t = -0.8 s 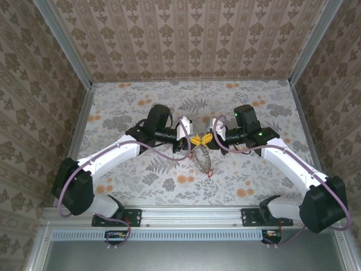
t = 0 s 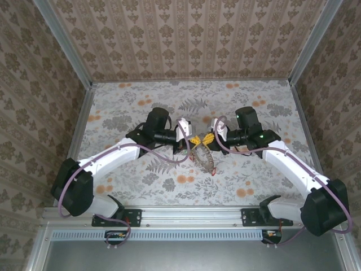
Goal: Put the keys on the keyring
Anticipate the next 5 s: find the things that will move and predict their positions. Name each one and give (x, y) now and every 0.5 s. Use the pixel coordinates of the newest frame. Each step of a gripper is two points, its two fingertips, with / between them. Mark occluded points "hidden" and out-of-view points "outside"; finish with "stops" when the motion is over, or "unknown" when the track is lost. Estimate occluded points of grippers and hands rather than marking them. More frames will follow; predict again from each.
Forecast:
metal keyring disc with tagged keys: (203, 158) (202, 157) (204, 157) (197, 160) (197, 161) (198, 161) (196, 161) (197, 161) (198, 161) (199, 160) (204, 166)
robot's left gripper: (200, 142)/(200, 142) (199, 141)/(199, 141) (199, 143)/(199, 143) (197, 145)/(197, 145) (197, 147)/(197, 147) (197, 147)/(197, 147) (196, 144)/(196, 144) (197, 144)/(197, 144) (197, 146)/(197, 146) (195, 145)/(195, 145) (212, 151)/(212, 151)
robot's right gripper: (203, 143)/(204, 141) (204, 142)/(204, 142) (208, 141)/(209, 137) (207, 146)/(208, 140) (203, 150)/(203, 146) (200, 149)/(200, 146) (197, 149)/(197, 147) (198, 145)/(198, 144) (198, 145)/(198, 143) (212, 138)/(216, 132) (228, 134)/(237, 130)

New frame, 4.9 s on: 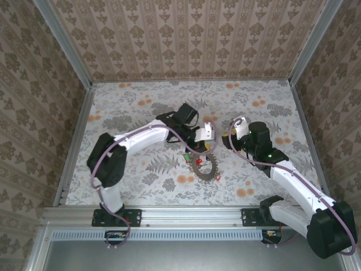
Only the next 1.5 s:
robot's left gripper: (208, 150)/(208, 150) (216, 149)/(216, 152) (168, 121)/(176, 130) (113, 132)/(133, 136)
robot's right gripper: (224, 135)/(232, 130) (237, 134)/(250, 132) (242, 132)/(260, 131) (238, 130)/(258, 128)

